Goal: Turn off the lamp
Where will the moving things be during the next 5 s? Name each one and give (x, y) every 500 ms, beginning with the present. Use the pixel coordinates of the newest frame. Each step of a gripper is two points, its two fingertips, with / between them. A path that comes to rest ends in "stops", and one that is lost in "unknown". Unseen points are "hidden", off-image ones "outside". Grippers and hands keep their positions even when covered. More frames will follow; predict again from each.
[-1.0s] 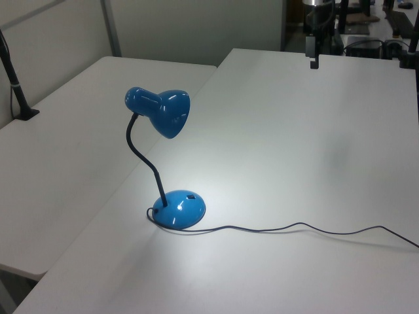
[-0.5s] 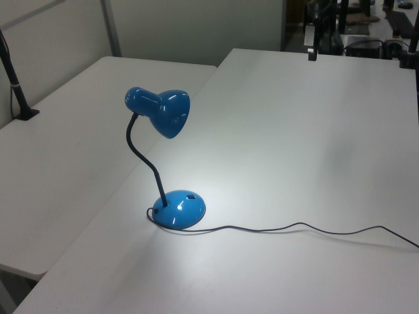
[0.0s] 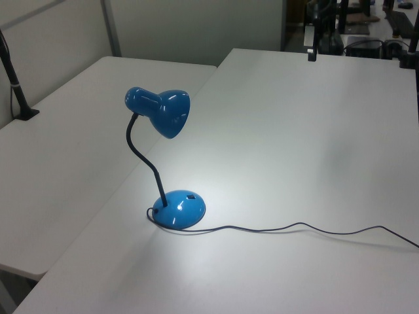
gripper: (325, 52)/(312, 62) (318, 64)/(315, 68) (294, 88)/(294, 88) (250, 124)/(250, 125) (225, 157)/(225, 158) (205, 180)/(206, 181) (194, 188)/(194, 188) (193, 193)/(193, 193) (195, 197)/(195, 197) (195, 198)/(195, 198) (212, 172)/(212, 172)

